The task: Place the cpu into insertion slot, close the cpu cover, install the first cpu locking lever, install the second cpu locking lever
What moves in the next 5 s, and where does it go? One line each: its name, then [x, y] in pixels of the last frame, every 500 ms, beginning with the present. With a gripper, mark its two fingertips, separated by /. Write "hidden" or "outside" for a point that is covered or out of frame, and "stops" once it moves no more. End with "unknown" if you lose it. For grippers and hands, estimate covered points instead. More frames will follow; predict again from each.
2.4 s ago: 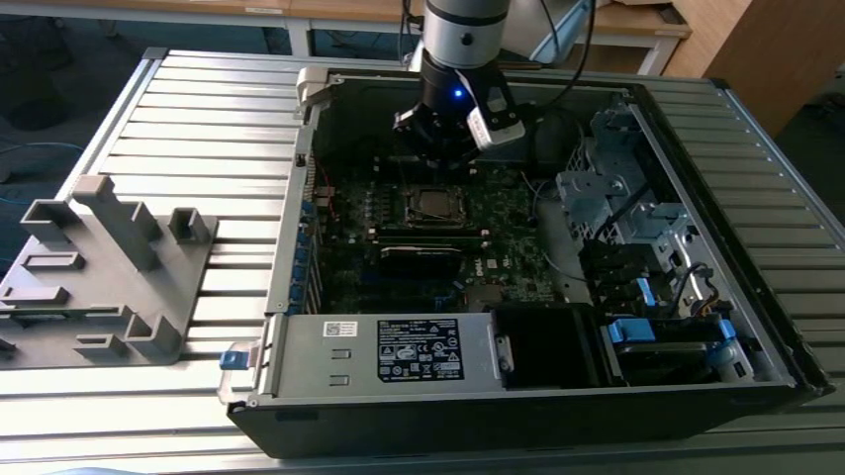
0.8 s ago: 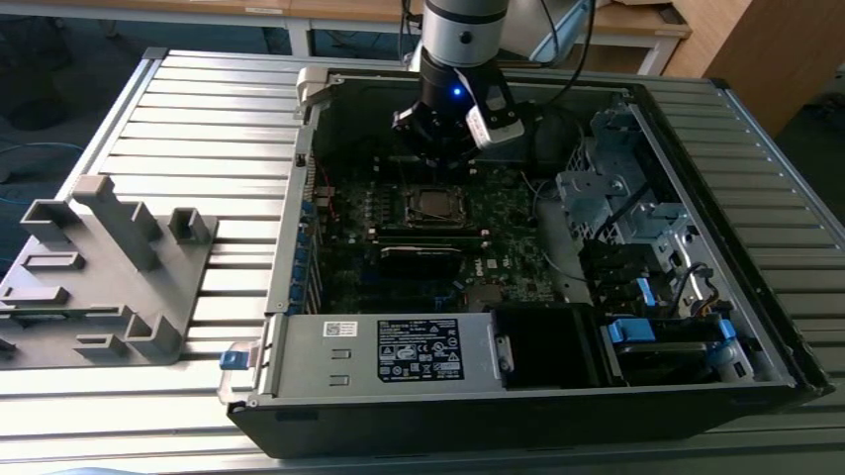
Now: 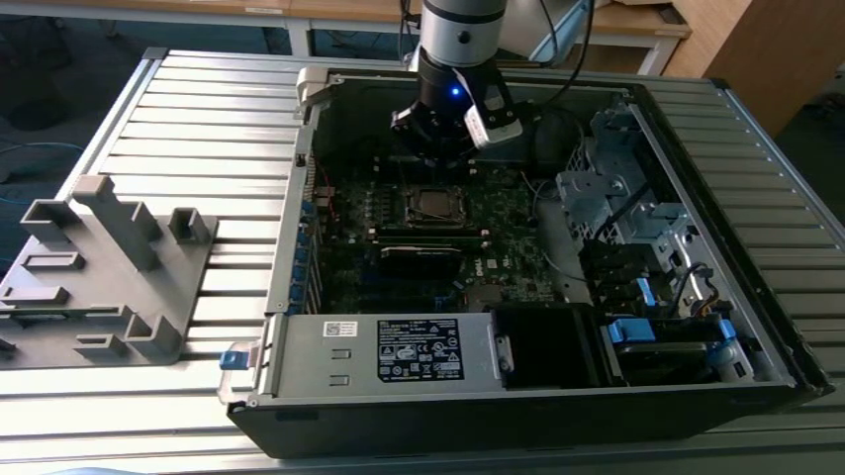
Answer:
gripper: [442, 179]/[442, 179] [442, 179]/[442, 179] [442, 179]/[442, 179] [442, 179]/[442, 179] [442, 178]/[442, 178] [442, 177]/[442, 177] [441, 177]/[441, 177] [439, 177]/[439, 177] [432, 178]/[432, 177] [422, 178]/[422, 178] [414, 178]/[414, 178]

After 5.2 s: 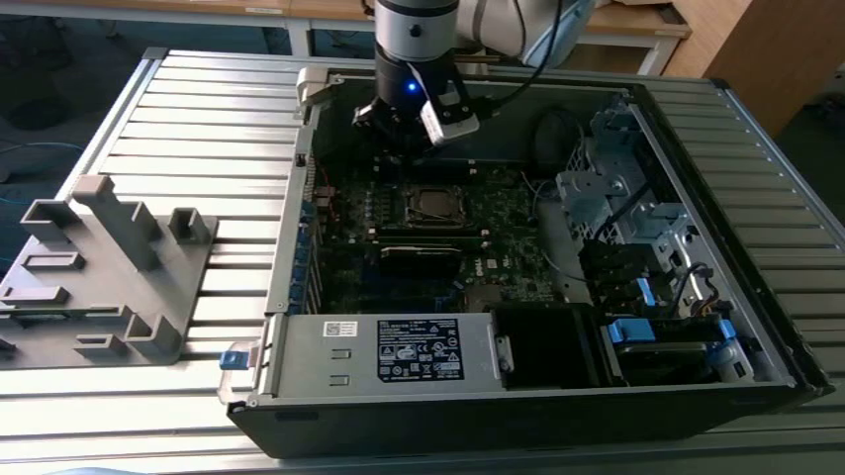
gripper: [411, 178]/[411, 178] [408, 178]/[408, 178] [408, 178]/[408, 178] [408, 177]/[408, 177] [406, 177]/[406, 177] [401, 177]/[401, 177] [398, 173]/[398, 173] [394, 171]/[394, 171] [390, 166]/[390, 166] [389, 157]/[389, 157] [389, 156]/[389, 156]

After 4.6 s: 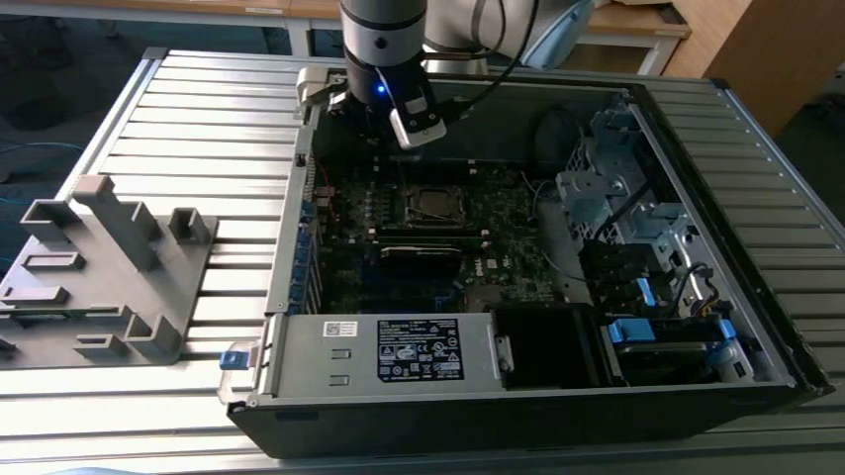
second metal CPU locking lever: [400, 168] [400, 168] [402, 167] [408, 167] [421, 170] [429, 174] stops
gripper: [389, 157]/[389, 157] [389, 155]/[389, 155] [390, 154]/[390, 154] [399, 154]/[399, 154] [412, 153]/[412, 153] [418, 153]/[418, 153] [418, 156]/[418, 156] stops

